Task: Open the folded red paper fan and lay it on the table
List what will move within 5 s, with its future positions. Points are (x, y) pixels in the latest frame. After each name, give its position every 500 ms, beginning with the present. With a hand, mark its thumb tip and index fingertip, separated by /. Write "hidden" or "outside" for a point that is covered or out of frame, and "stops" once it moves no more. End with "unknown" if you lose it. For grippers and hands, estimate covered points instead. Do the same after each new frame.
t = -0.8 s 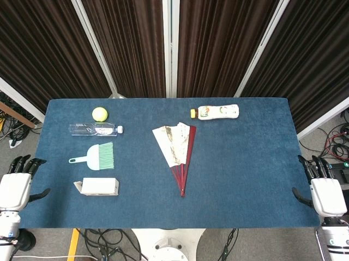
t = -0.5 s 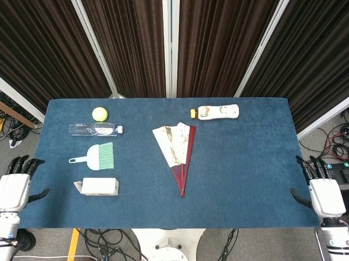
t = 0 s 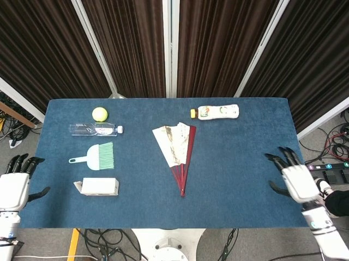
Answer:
red paper folding fan: (177, 151) (177, 151) (177, 151) (176, 151) (173, 149) (179, 144) (177, 142) (168, 141) (162, 139) (162, 137) (172, 134)
left robot hand: (50, 188)/(45, 159) (49, 188)/(43, 159) (50, 187)/(45, 159) (51, 187)/(45, 159) (52, 185)/(46, 157) (75, 175)/(72, 146) (122, 159)/(121, 132) (145, 158)/(150, 133) (152, 150)/(152, 134) (148, 145)/(145, 135) (126, 146)/(126, 137)
right robot hand: (270, 182)/(265, 154) (222, 165)/(213, 145) (197, 162)/(190, 145) (190, 162)/(183, 149) (184, 159)/(178, 151) (184, 151)/(178, 144) (182, 145)/(176, 138) (173, 143)/(166, 136) (167, 141)/(160, 132) (168, 139)/(161, 129) (185, 140)/(177, 131)

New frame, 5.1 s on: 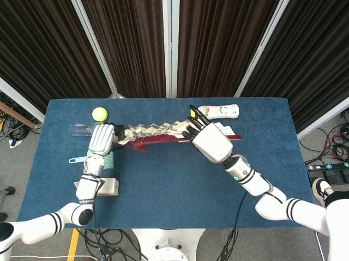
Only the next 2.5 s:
red paper folding fan: (173, 134) (172, 139) (178, 145) (180, 151) stops
left robot hand: (121, 145)/(123, 138) (123, 148)/(127, 139) (134, 153)/(139, 141) (140, 165)/(153, 138) (138, 172)/(148, 138) (129, 169)/(135, 133)
right robot hand: (190, 141)/(183, 134) (204, 156)/(198, 149) (208, 159)/(203, 151) (219, 169)/(206, 147) (236, 178)/(221, 147) (248, 175)/(238, 141)

